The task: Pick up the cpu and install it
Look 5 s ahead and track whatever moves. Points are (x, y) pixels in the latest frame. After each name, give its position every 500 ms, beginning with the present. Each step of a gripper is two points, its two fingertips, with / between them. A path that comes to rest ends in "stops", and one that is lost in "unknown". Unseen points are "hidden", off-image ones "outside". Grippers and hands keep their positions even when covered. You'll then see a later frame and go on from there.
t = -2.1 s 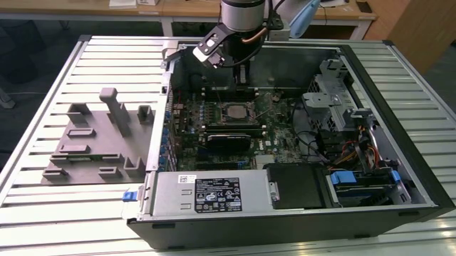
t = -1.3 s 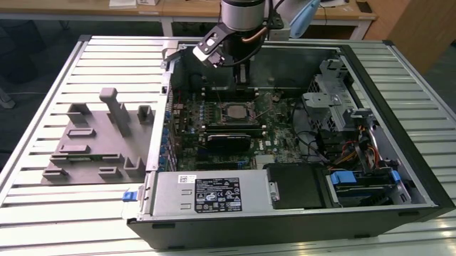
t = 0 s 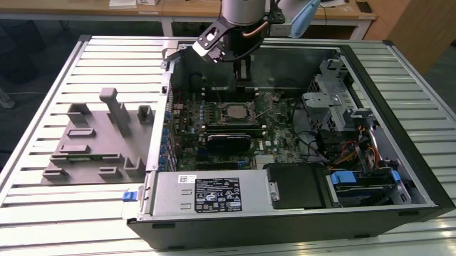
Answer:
gripper: (240, 92)/(240, 91) (243, 92)/(243, 91) (247, 92)/(247, 91) (254, 91)/(254, 91) (260, 91)/(260, 91) (265, 91)/(265, 91) (271, 91)/(271, 91) (274, 92)/(274, 91) (275, 92)/(275, 92) (277, 94)/(277, 94) (278, 95)/(278, 95)

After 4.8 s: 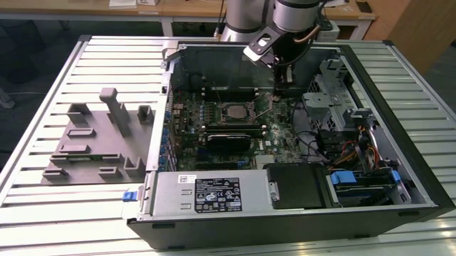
metal CPU socket retention frame: (262, 105) (262, 105) (262, 105) (262, 105) (262, 105) (262, 105) (261, 105) (259, 104) (255, 103) (252, 102) (250, 102)
gripper: (277, 95)/(277, 94) (279, 96)/(279, 96) (279, 98)/(279, 97) (278, 100)/(278, 99) (277, 101)/(277, 101) (277, 101)/(277, 101) (274, 101)/(274, 101) (271, 101)/(271, 101) (266, 101)/(266, 101) (263, 101)/(263, 101) (259, 101)/(259, 101)

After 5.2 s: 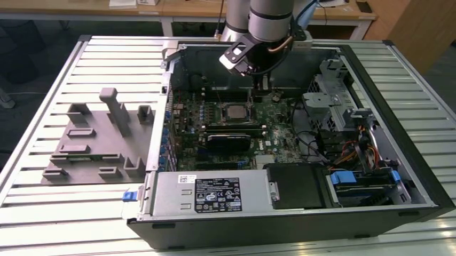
metal CPU socket retention frame: (249, 102) (237, 110) stops
gripper: (257, 101)/(257, 101) (256, 101)/(256, 101) (256, 101)/(256, 101) (253, 102)/(253, 101) (250, 102)/(250, 102) (248, 103)/(248, 103) (244, 104)/(244, 104) (241, 105)/(241, 105) stops

